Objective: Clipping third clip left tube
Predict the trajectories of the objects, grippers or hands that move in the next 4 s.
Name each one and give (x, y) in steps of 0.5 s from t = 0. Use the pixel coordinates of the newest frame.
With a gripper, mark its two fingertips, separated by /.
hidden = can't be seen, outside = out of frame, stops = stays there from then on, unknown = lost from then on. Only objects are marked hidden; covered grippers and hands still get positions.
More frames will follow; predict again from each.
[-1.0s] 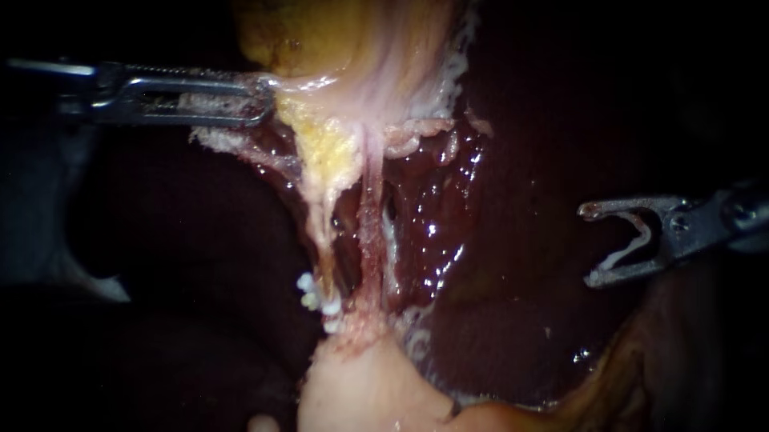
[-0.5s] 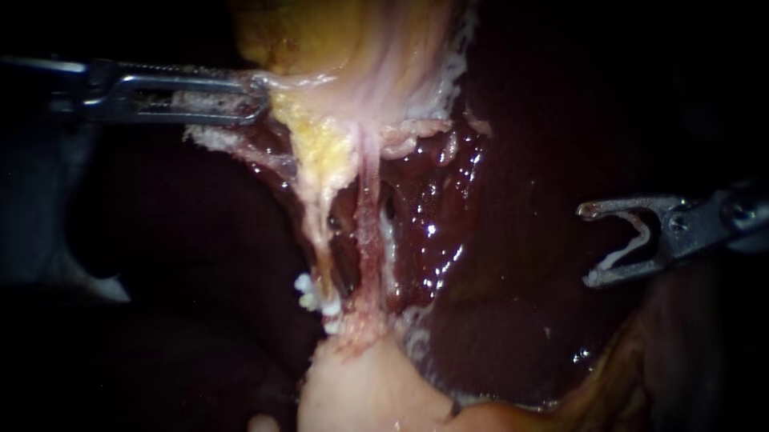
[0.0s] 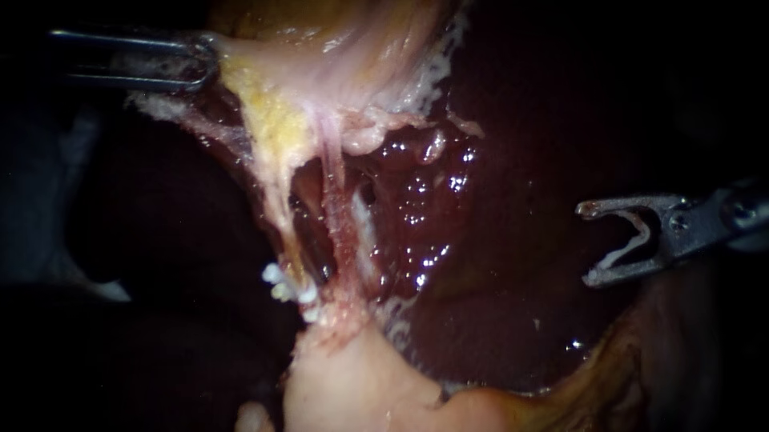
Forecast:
white surgical clip: (620, 240) (560, 264) (422, 272) (369, 239) (342, 238) (311, 245) (285, 246) (267, 236) (252, 228)
right gripper: (578, 209)/(585, 281) (508, 230)/(512, 318) (370, 239)/(366, 330) (323, 210)/(317, 288) (296, 213)/(294, 286) (265, 222)/(263, 298) (240, 223)/(235, 301) (223, 211)/(213, 287) (209, 202)/(196, 276)

